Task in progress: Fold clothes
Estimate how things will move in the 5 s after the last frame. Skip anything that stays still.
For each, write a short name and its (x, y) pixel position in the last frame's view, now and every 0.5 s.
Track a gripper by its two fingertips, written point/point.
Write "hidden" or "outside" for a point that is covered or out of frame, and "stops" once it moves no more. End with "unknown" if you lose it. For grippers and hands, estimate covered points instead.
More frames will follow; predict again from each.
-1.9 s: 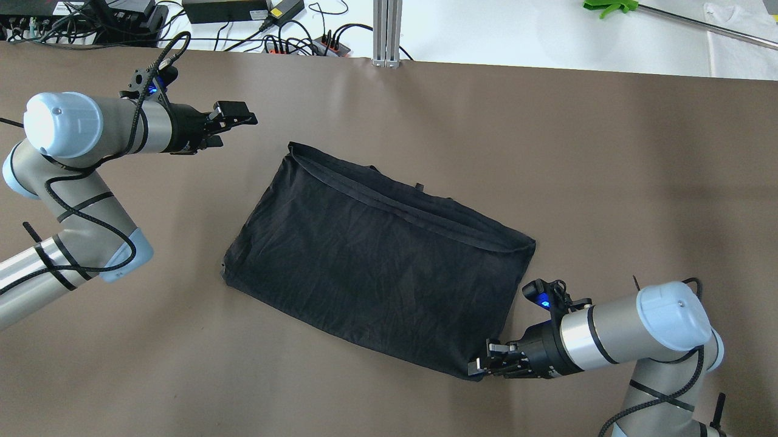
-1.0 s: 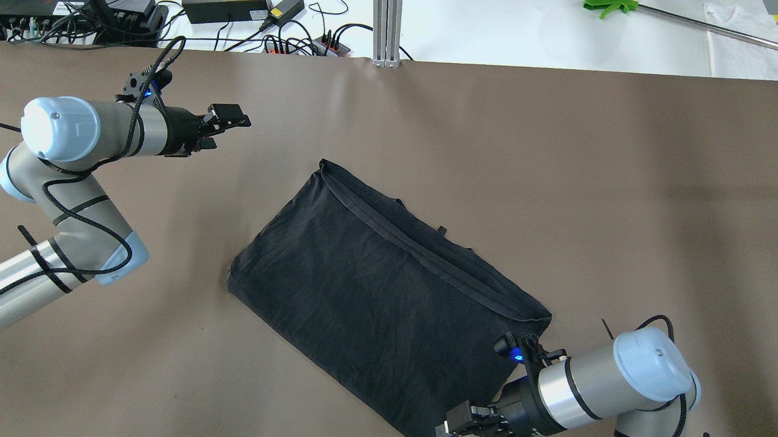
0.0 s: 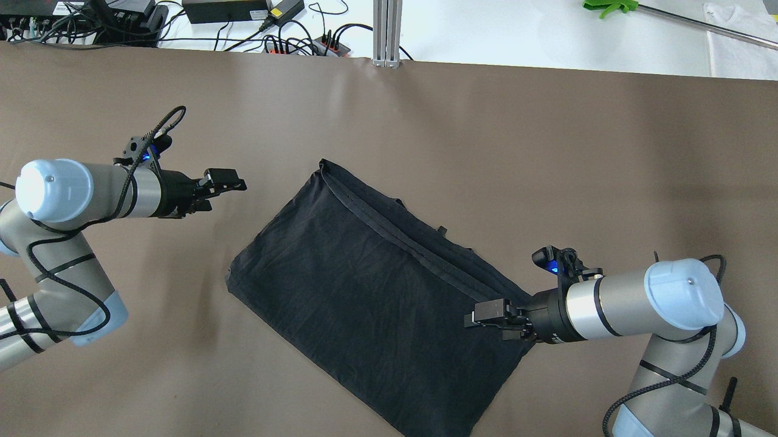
black garment: (388, 303) (388, 303) (388, 303) (388, 303) (388, 303) (388, 301) (386, 288) (383, 269) (380, 248) stops
robot's left gripper: (215, 213)/(247, 194) (218, 261)/(251, 244) (220, 275)/(254, 259) (227, 279)/(254, 267) (243, 272)/(244, 272) (242, 254)/(243, 253) (273, 181)/(274, 180) (297, 137)/(298, 136) (307, 120)/(309, 119) (290, 107)/(310, 100) (279, 96)/(317, 84)
robot's right gripper: (466, 321)/(502, 333) (474, 304)/(509, 317) (477, 298)/(512, 312) (479, 294)/(513, 308) (478, 295)/(512, 308) (478, 295)/(513, 308) (480, 293)/(515, 307) (481, 289)/(515, 303) (482, 285)/(516, 299) (472, 275)/(508, 284) (447, 225)/(488, 227)

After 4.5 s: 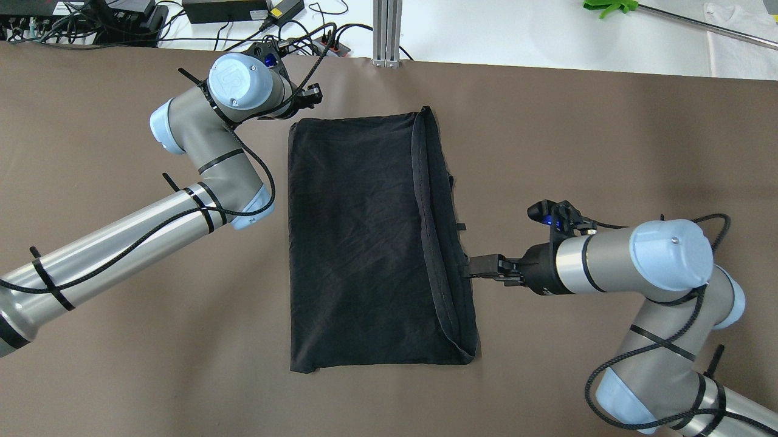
robot's left gripper: (289, 106)/(310, 99) (279, 95)/(317, 83) (272, 87)/(311, 76) (268, 84)/(306, 73) (268, 84)/(306, 72) (267, 84)/(306, 72) (267, 84)/(306, 72) (267, 83)/(305, 72) (267, 83)/(305, 72) (265, 84)/(303, 72) (261, 87)/(299, 76)
robot's right gripper: (470, 274)/(507, 283) (445, 222)/(487, 224) (412, 165)/(452, 163) (401, 137)/(439, 136) (396, 131)/(433, 129) (404, 136)/(437, 133) (411, 134)/(442, 131) (427, 130)/(457, 125) (461, 121)/(491, 115) (429, 121)/(462, 117) (412, 143)/(445, 138)

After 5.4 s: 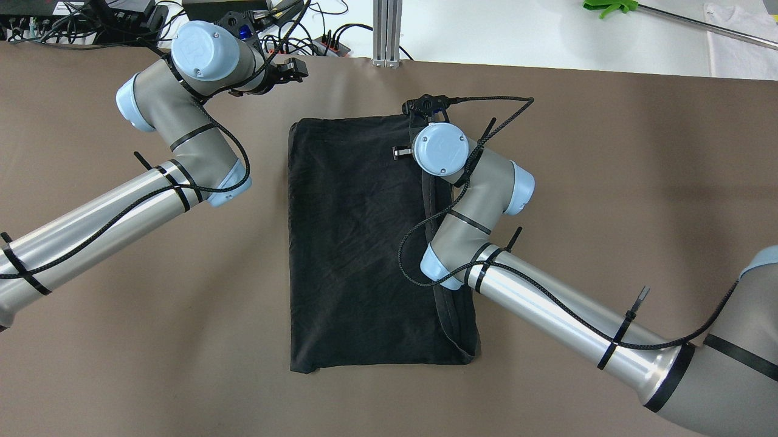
robot's right gripper: (406, 152)/(438, 148) (420, 163)/(448, 159) (419, 168)/(445, 164) (427, 165)/(432, 165) (434, 167)/(435, 167) (432, 165)/(453, 161) (440, 168)/(476, 160) (454, 158)/(490, 150) (437, 161)/(475, 157) (434, 187)/(471, 183) (459, 202)/(496, 198)

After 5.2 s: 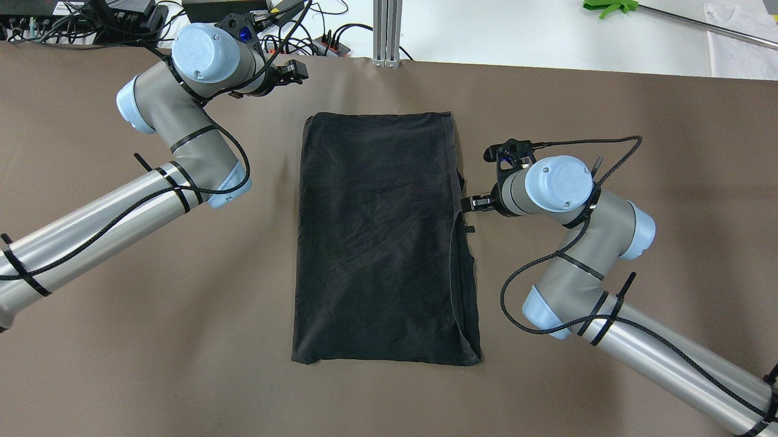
robot's right gripper: (470, 204)/(508, 199) (452, 190)/(492, 186) (407, 210)/(448, 209) (394, 245)/(434, 242) (412, 262)/(451, 258) (451, 254)/(487, 253) (447, 243)/(484, 251) (449, 279)/(485, 293) (445, 314)/(481, 325) (437, 331)/(474, 341) (420, 335)/(454, 344)

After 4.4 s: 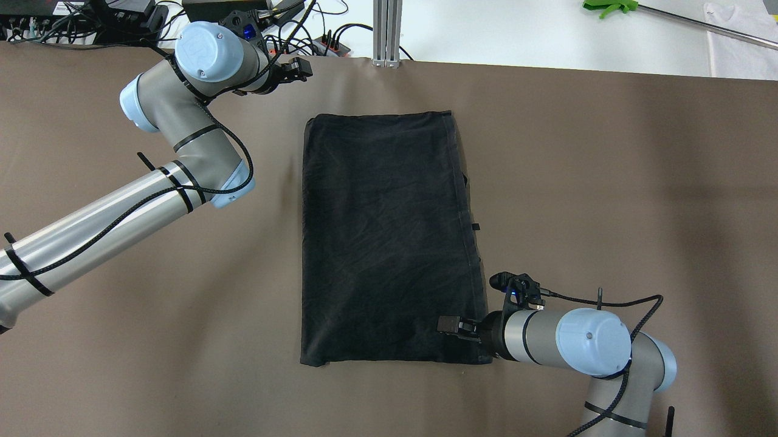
robot's left gripper: (265, 86)/(303, 75) (263, 86)/(302, 76) (262, 85)/(301, 76) (271, 92)/(309, 79) (280, 181)/(314, 158) (276, 290)/(311, 268) (282, 332)/(317, 314) (269, 342)/(305, 325) (283, 343)/(305, 333) (300, 340)/(301, 339) (304, 332)/(305, 332)
robot's right gripper: (438, 329)/(475, 339) (425, 335)/(460, 344) (420, 336)/(429, 339) (420, 335)/(421, 335) (411, 332)/(413, 333) (409, 331)/(411, 332) (409, 330)/(411, 330) (411, 325)/(413, 326) (412, 322)/(414, 323) (413, 321)/(415, 321) (422, 346)/(424, 346)

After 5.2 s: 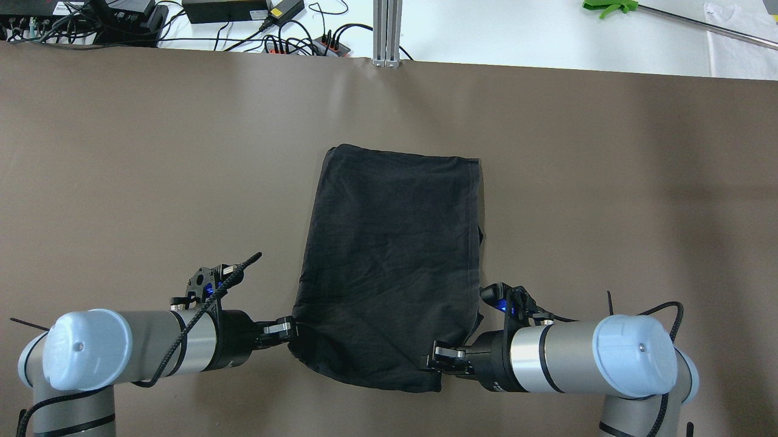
black garment: (393, 269) (393, 248) (392, 228) (388, 221) (390, 215) (391, 207) (391, 200) (392, 198) stops
robot's left gripper: (305, 331)/(306, 331) (288, 276)/(289, 276) (297, 218)/(298, 217) (292, 197)/(293, 197) (325, 157)/(326, 157) (337, 133)/(338, 133) (336, 128)/(340, 127) (307, 112)/(339, 94) (254, 74)/(293, 56) (122, 35)/(165, 32) (5, 27)/(55, 36)
robot's right gripper: (424, 360)/(426, 360) (432, 332)/(434, 332) (439, 262)/(441, 263) (423, 230)/(425, 231) (432, 205)/(434, 206) (427, 182)/(429, 183) (432, 170)/(433, 171) (421, 156)/(441, 170) (395, 150)/(429, 172) (441, 163)/(482, 169) (623, 163)/(668, 145)

